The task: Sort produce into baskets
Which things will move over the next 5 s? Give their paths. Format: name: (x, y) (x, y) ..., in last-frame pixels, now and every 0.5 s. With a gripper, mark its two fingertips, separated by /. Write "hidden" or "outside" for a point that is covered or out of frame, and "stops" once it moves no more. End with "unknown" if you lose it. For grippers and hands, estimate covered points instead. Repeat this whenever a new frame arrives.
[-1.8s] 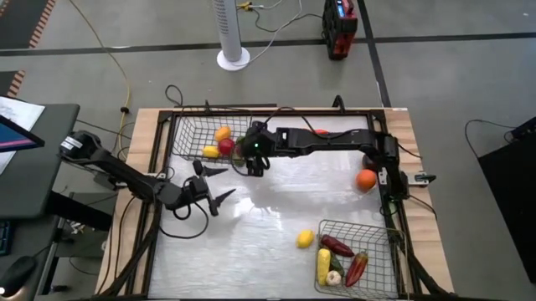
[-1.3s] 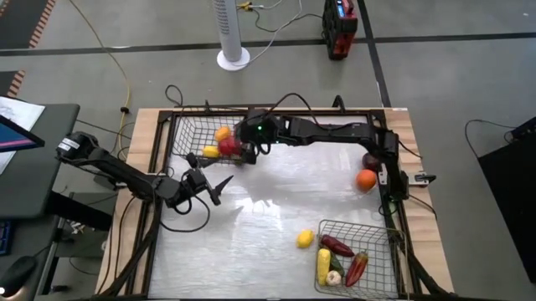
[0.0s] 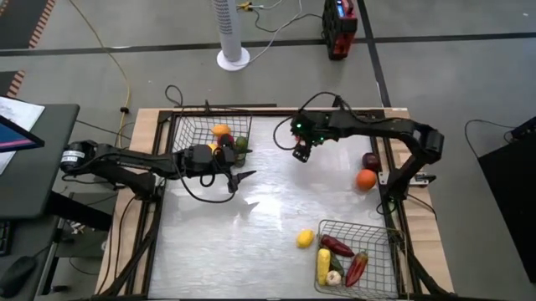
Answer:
robot's left gripper: (252, 151)/(256, 170) (252, 154)/(255, 172) (252, 162)/(253, 181) (252, 162)/(253, 181) (253, 156)/(254, 175) (274, 138)/(277, 155) (296, 128)/(298, 144) (303, 126)/(306, 141) (301, 125)/(305, 140) (300, 132)/(303, 147) (298, 131)/(301, 145)
robot's right gripper: (297, 147)/(306, 134) (293, 144)/(300, 130) (296, 142)/(303, 128) (297, 144)/(303, 130) (296, 139)/(302, 124) (300, 131)/(310, 117) (306, 139)/(317, 124) (312, 144)/(322, 129) stops

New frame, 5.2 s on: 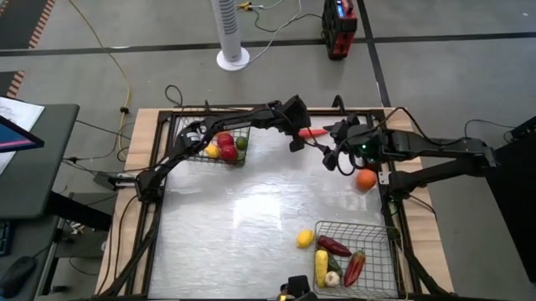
robot's left gripper: (301, 127)/(304, 142) (294, 129)/(297, 140) (273, 125)/(277, 138) (265, 152)/(268, 165) (260, 167)/(263, 180) (258, 170)/(260, 184) stops
robot's right gripper: (313, 144)/(323, 128) (318, 143)/(327, 129) (310, 138)/(316, 123) (302, 141)/(303, 126) (302, 140)/(303, 124) (290, 138)/(290, 122) (291, 138)/(290, 123) (291, 150)/(291, 135) (299, 141)/(297, 126) (308, 143)/(306, 128) (307, 142)/(306, 130)

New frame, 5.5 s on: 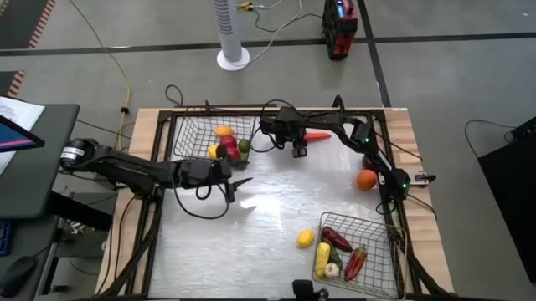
orange-red carrot: (314, 136) (309, 140) (305, 156) (303, 189) (320, 216) (355, 233) stops
robot's left gripper: (250, 163)/(253, 177) (249, 174)/(250, 189) (245, 172)/(247, 186) (244, 170)/(246, 184) (243, 171)/(246, 184) (243, 171)/(246, 184) (246, 163)/(250, 177) (251, 173)/(253, 187) (281, 204)/(280, 219) (303, 225)/(299, 246) (308, 226)/(306, 247)
robot's right gripper: (306, 142)/(305, 133) (304, 139)/(304, 130) (294, 159)/(294, 149) (295, 190)/(293, 181) (307, 219)/(306, 208) (341, 234)/(343, 223) (343, 236)/(350, 222) (334, 222)/(339, 205) (316, 186)/(322, 168) (312, 182)/(318, 165) (312, 182)/(318, 165)

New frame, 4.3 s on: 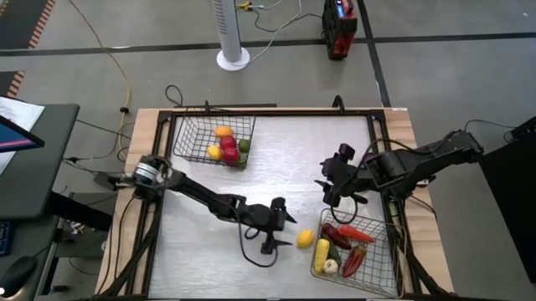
yellow lemon: (305, 238) (305, 238) (305, 236) (286, 202) (251, 153) (221, 139) (201, 142) stops
orange: hidden hidden hidden hidden hidden hidden (366, 179) (366, 179) (368, 180) (373, 185) (323, 180)
robot's left gripper: (295, 221)/(291, 241) (307, 227)/(305, 248) (308, 231)/(306, 244) (300, 209)/(298, 221) (250, 144)/(255, 155) (219, 127)/(231, 139) (242, 150)/(249, 167) (255, 172)/(259, 190) (254, 177)/(257, 194) stops
robot's right gripper: (315, 181)/(321, 164) (312, 182)/(318, 165) (312, 182)/(317, 165) (312, 179)/(319, 162) (311, 178)/(318, 161) (310, 174)/(317, 159) (324, 161)/(335, 149) (350, 176)/(359, 162) (361, 186)/(372, 168) (365, 191)/(374, 174) (357, 188)/(365, 174)

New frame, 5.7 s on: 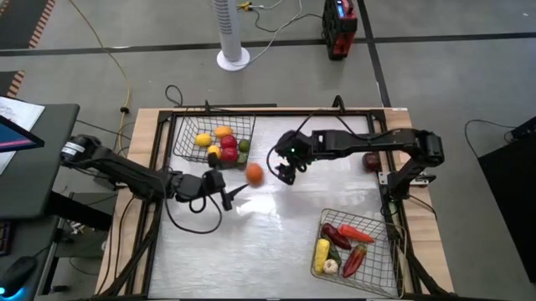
orange: (254, 173) (239, 186) (224, 200) (218, 203) (222, 185) (221, 153) (209, 132) (202, 130) stops
robot's left gripper: (244, 165)/(250, 183) (232, 185)/(234, 203) (227, 190)/(230, 207) (222, 193)/(224, 208) (233, 184)/(234, 199) (227, 137)/(234, 151) (219, 119)/(231, 136) (241, 150)/(245, 171) (241, 158)/(245, 179) stops
robot's right gripper: (275, 170)/(281, 156) (271, 183)/(276, 168) (268, 184)/(272, 169) (268, 184)/(272, 169) (273, 185)/(277, 170) (287, 173)/(293, 157) (330, 170)/(338, 155) (355, 173)/(364, 160) (367, 172)/(373, 156) (367, 173)/(372, 154) (372, 171)/(376, 157)

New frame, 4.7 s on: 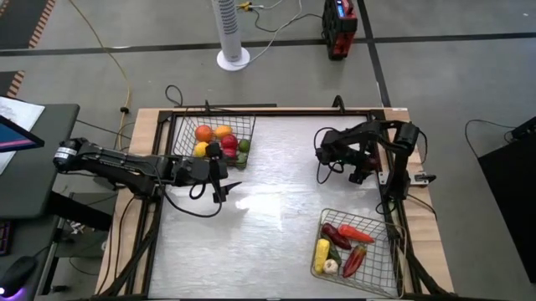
dark purple plum: (371, 161) (370, 161) hidden hidden hidden hidden hidden hidden (257, 146) (230, 139) (237, 153)
robot's left gripper: (238, 160)/(241, 181) (238, 160)/(241, 181) (237, 159)/(241, 179) (238, 159)/(241, 180) (238, 161)/(241, 181) (238, 161)/(241, 181) (238, 160)/(241, 181) (238, 160)/(241, 181) (228, 161)/(233, 182) (226, 164)/(228, 186) (226, 164)/(228, 186)
robot's right gripper: (372, 173)/(377, 155) (372, 170)/(375, 156) (355, 164)/(357, 155) (342, 165)/(348, 153) (345, 167)/(358, 153) (344, 167)/(358, 155) (340, 169)/(351, 158) (301, 162)/(310, 150) (257, 151)/(263, 136) (226, 143)/(232, 126) (247, 138)/(254, 119)

